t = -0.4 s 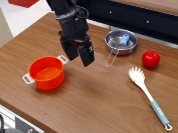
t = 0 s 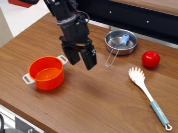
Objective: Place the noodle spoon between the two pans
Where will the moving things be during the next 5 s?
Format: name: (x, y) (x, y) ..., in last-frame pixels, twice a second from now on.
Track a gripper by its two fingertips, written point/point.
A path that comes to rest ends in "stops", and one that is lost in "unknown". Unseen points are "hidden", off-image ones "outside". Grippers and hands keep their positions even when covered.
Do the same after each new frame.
white noodle spoon with teal handle: (149, 97) (149, 97) (149, 97) (149, 97) (149, 97) (150, 97) (139, 104) (118, 101) (91, 86) (90, 95) (91, 83)
black robot gripper: (75, 64)/(90, 69) (103, 80)/(124, 82) (131, 97)/(158, 95) (145, 106)/(170, 103) (148, 110)/(167, 108) (152, 114)/(163, 112) (137, 120)/(147, 120) (110, 115)/(120, 117) (84, 100)/(93, 102) (82, 107)/(91, 110) (86, 96)/(94, 97)

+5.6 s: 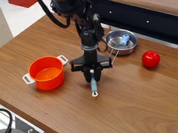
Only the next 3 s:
white noodle spoon with teal handle: (91, 70) (87, 62) (85, 54) (83, 50) (81, 53) stops
black robot gripper: (89, 82)/(97, 81) (85, 75)/(94, 74) (84, 66)/(92, 65) (81, 61)/(91, 59) (73, 58)/(93, 54) (68, 56)/(90, 53) (59, 63)/(81, 66)

